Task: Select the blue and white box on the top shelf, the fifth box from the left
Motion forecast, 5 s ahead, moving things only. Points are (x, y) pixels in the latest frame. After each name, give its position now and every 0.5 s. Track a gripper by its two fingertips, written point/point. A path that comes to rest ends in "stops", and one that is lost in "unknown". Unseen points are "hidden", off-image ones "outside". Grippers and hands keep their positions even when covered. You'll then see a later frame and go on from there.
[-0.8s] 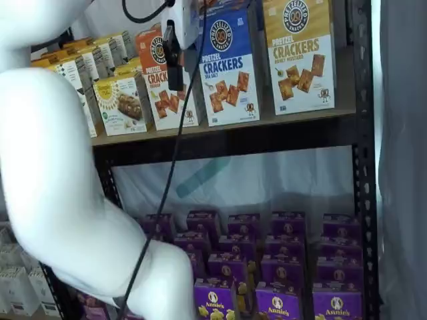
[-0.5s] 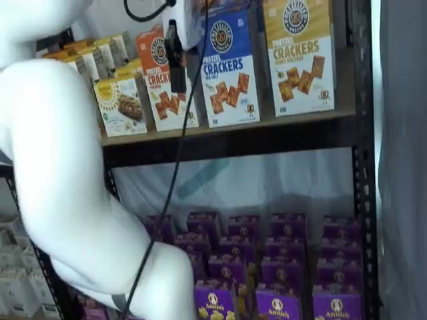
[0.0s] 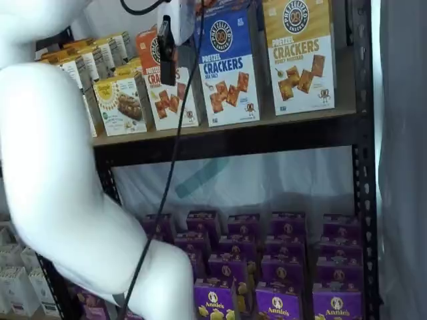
white gripper with black fingers: (168, 84)/(185, 67) (160, 69)/(179, 51) (163, 50)/(183, 33) (171, 36)/(190, 21) (180, 31)/(197, 17) (190, 32)/(205, 18) (198, 34)/(212, 20) (204, 36)/(217, 23) (207, 40)/(218, 28) (209, 44)/(220, 32) (211, 49)/(221, 37)

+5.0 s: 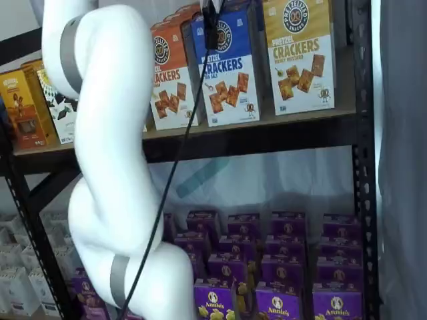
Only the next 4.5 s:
blue and white pretzel crackers box: (228, 67) (227, 67) (227, 68) (226, 68) (222, 71) (220, 73) (217, 75) (214, 83) (212, 94) (209, 105)
white gripper with black fingers: (211, 49)/(221, 37) (214, 50)/(221, 39) (214, 50)/(221, 40) (213, 51)/(221, 41) (209, 51)/(217, 41) (206, 53)/(214, 43) (202, 54)/(211, 44) (199, 62)/(208, 51) (196, 73)/(206, 62) (193, 85)/(203, 72)

